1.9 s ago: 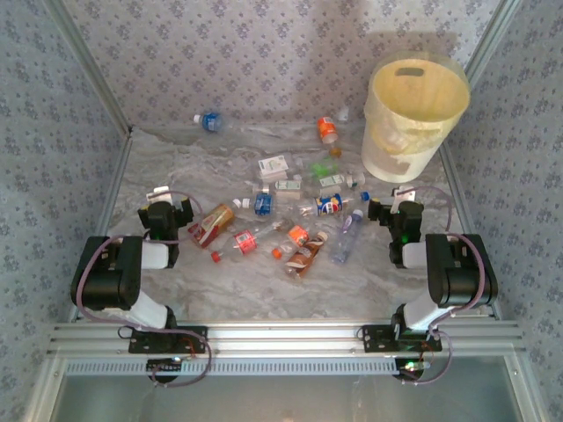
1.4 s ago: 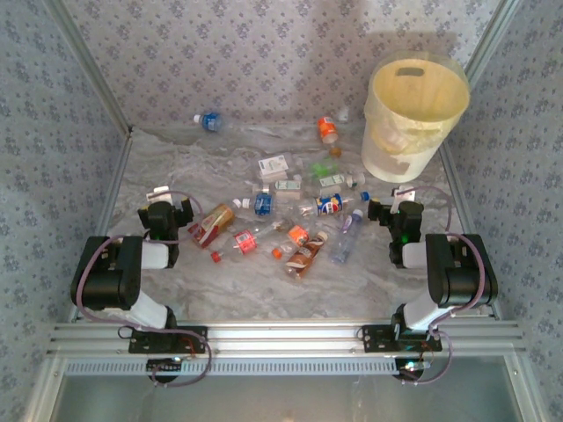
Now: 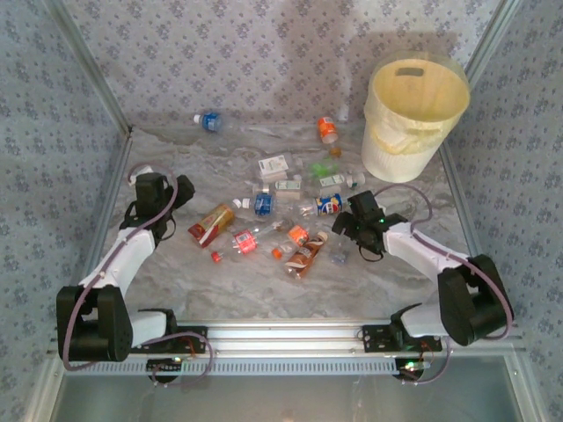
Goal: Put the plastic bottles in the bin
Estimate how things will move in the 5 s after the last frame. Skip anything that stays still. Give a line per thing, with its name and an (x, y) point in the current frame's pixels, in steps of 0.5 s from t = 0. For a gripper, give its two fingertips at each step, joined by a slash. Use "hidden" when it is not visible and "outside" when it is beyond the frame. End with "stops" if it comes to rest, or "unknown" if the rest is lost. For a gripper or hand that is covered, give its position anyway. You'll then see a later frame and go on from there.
clear bottle with lilac label: (347, 237) (353, 237) (362, 236) (362, 180) (377, 145) (392, 111) (402, 85) (394, 97) (387, 107) hidden hidden
white bin with yellow liner: (412, 117) (412, 117) (412, 117) (412, 117) (412, 117) (412, 117) (411, 118) (405, 122) (401, 126) stops
robot's left gripper: (158, 200)/(183, 183) (160, 203)/(184, 186) (158, 203)/(183, 186) (162, 201)/(185, 182) (162, 200)/(186, 181) (160, 202)/(184, 183) (158, 202)/(182, 183) (159, 202)/(183, 184) (158, 203)/(182, 184) (156, 207)/(181, 188) (175, 199)/(205, 193)
robot's right gripper: (341, 227)/(367, 241) (343, 231)/(363, 242) (355, 231)/(369, 238) (351, 177)/(366, 181) (382, 94)/(399, 98) (409, 70)/(425, 76) (392, 89)/(406, 93) (387, 99)/(402, 103) (372, 100)/(392, 106) (377, 90)/(406, 97) (388, 113)/(420, 116)

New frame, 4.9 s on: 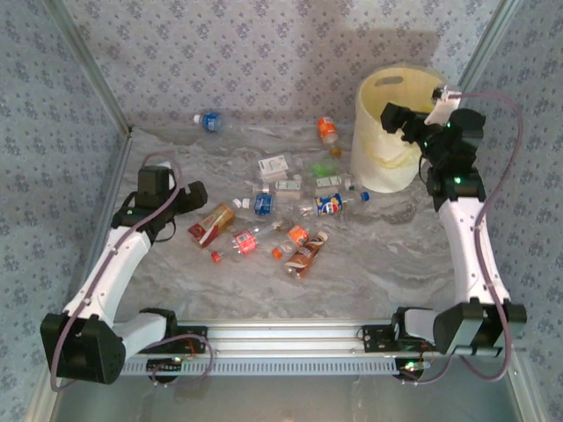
bottle with red and gold label: (213, 224) (213, 224) (213, 224) (215, 219) (220, 195) (224, 171) (276, 174) (292, 173) (301, 169) (310, 166) (323, 149)
robot's left gripper: (168, 201)/(198, 191) (202, 205)/(230, 215) (188, 223)/(212, 239) (196, 222)/(212, 233) (198, 217)/(214, 227) (207, 185)/(226, 192) (259, 182)/(274, 193) (277, 182)/(291, 194) (281, 187)/(294, 198) (282, 181)/(303, 198) (261, 173)/(284, 192)
robot's right gripper: (390, 103)/(422, 108) (371, 147)/(402, 147) (370, 148)/(402, 147) (368, 153)/(400, 151) (360, 157)/(390, 156) (328, 171)/(356, 169) (290, 171)/(311, 170) (285, 159)/(307, 161) (290, 160)/(306, 162) (295, 161)/(310, 161) (319, 135)/(336, 135)

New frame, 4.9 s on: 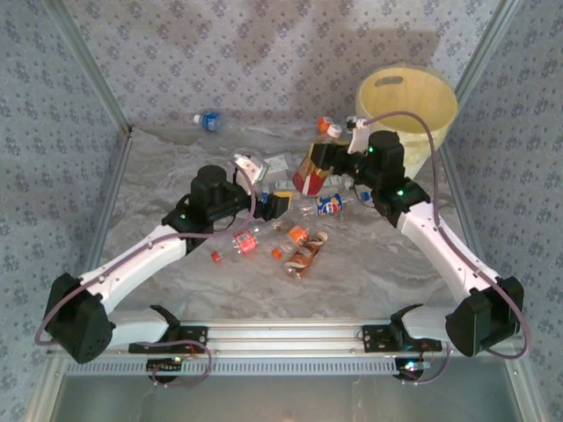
bottle with red and gold label: (317, 163) (351, 96) (398, 52) (415, 87) (410, 109) hidden hidden hidden hidden hidden hidden
robot's left gripper: (268, 173)/(290, 193) (238, 171)/(268, 184) (212, 176)/(244, 182) (196, 183)/(228, 184) (194, 188)/(225, 187) (194, 195)/(225, 192) (191, 197)/(221, 192) stops
robot's right gripper: (313, 146)/(329, 146) (347, 76)/(366, 76) (409, 21)/(430, 25) (409, 73)/(430, 78) (393, 108)/(416, 114) (395, 97)/(428, 106) (364, 114)/(400, 115) (314, 187)/(347, 183) (328, 200)/(355, 215) (329, 192)/(347, 215) (330, 192)/(342, 213)

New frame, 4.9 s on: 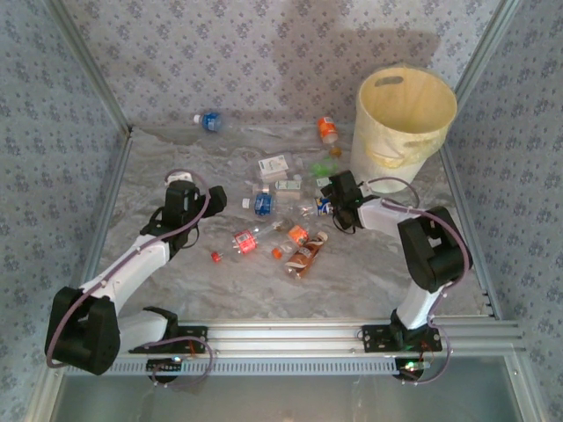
Pepsi bottle with blue cap: (330, 204) (343, 211) (362, 212) (381, 201) (389, 181) (391, 178) (399, 100) (400, 99) hidden hidden (397, 130)
brown coffee bottle: (305, 256) (312, 265) (320, 286) (333, 312) (340, 322) (339, 321) (339, 320) (340, 322) (341, 322) (346, 326) (349, 327)
robot's left gripper: (189, 200)/(217, 191) (190, 201)/(217, 192) (191, 202)/(219, 193) (192, 203)/(220, 194) (194, 202)/(222, 193) (196, 202)/(223, 193) (198, 198)/(225, 189) (190, 200)/(218, 191) (188, 200)/(217, 191) (188, 216)/(215, 207) (184, 226)/(211, 217)
robot's right gripper: (330, 192)/(344, 214) (338, 197)/(345, 214) (364, 203)/(369, 215) (379, 197)/(385, 207) (380, 177)/(390, 182) (386, 190)/(397, 197) (395, 70)/(409, 75) (394, 72)/(426, 77) (386, 157)/(423, 171) (356, 269)/(389, 287) (348, 297)/(371, 314)

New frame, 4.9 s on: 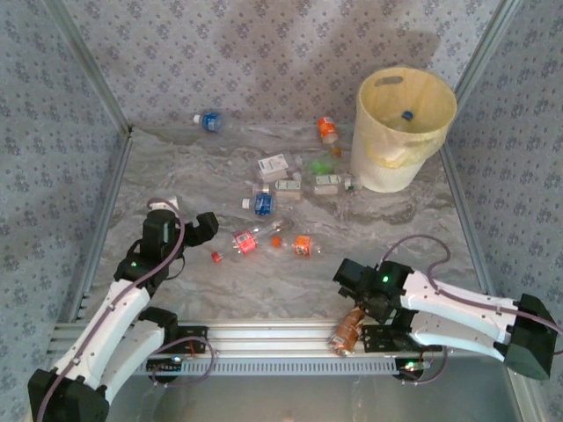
brown coffee bottle: (349, 328) (348, 325) (344, 252) (357, 209) (370, 165) (384, 121) (379, 118) stops
clear bottle with red cap and label: (249, 240) (249, 240) (249, 240) (249, 240) (249, 240) (249, 240) (249, 240) (259, 233) (262, 214) (283, 204) (291, 201)
robot's left gripper: (184, 226)/(211, 216) (186, 229)/(213, 219) (187, 222)/(214, 212) (188, 211)/(216, 200) (187, 220)/(216, 211) (200, 237)/(229, 232) (229, 236)/(254, 246) (243, 232)/(260, 242) (242, 218)/(259, 226) (270, 209)/(281, 217) (279, 210)/(289, 216)
robot's right gripper: (350, 293)/(375, 311) (353, 297)/(362, 306) (349, 227)/(358, 233) (368, 120)/(379, 124) (411, 58)/(422, 63) (380, 75)/(408, 85) (361, 108)/(391, 113) (349, 147)/(378, 150) (322, 176)/(347, 178) (289, 186)/(309, 182) (288, 182)/(299, 180)

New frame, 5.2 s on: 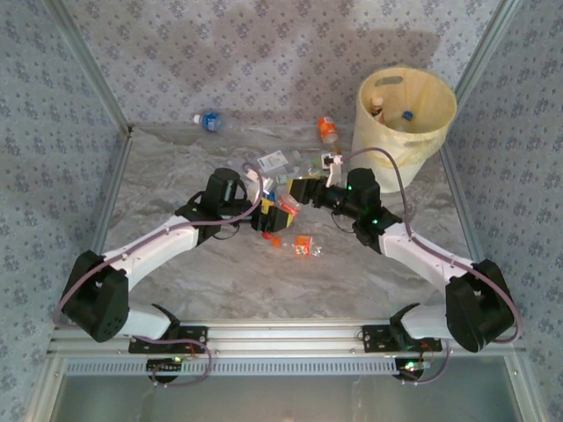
clear bottle with red cap and label: (292, 200) (339, 145) (382, 99) (393, 106) (404, 114) (412, 119) (413, 123) stops
robot's left gripper: (278, 209)/(291, 217) (263, 191)/(283, 202) (233, 186)/(260, 193) (228, 189)/(256, 194) (225, 192)/(254, 195) (225, 196)/(254, 198) (226, 200)/(254, 200) (211, 201)/(239, 196) (201, 205)/(229, 196) stops
robot's right gripper: (288, 182)/(299, 180) (313, 161)/(325, 160) (379, 79)/(394, 79) (434, 59)/(450, 64) (428, 78)/(454, 79) (406, 82)/(447, 84) (363, 141)/(399, 140) (297, 236)/(314, 212) (297, 259)/(305, 233) (297, 255)/(301, 237) (301, 253)/(306, 238)

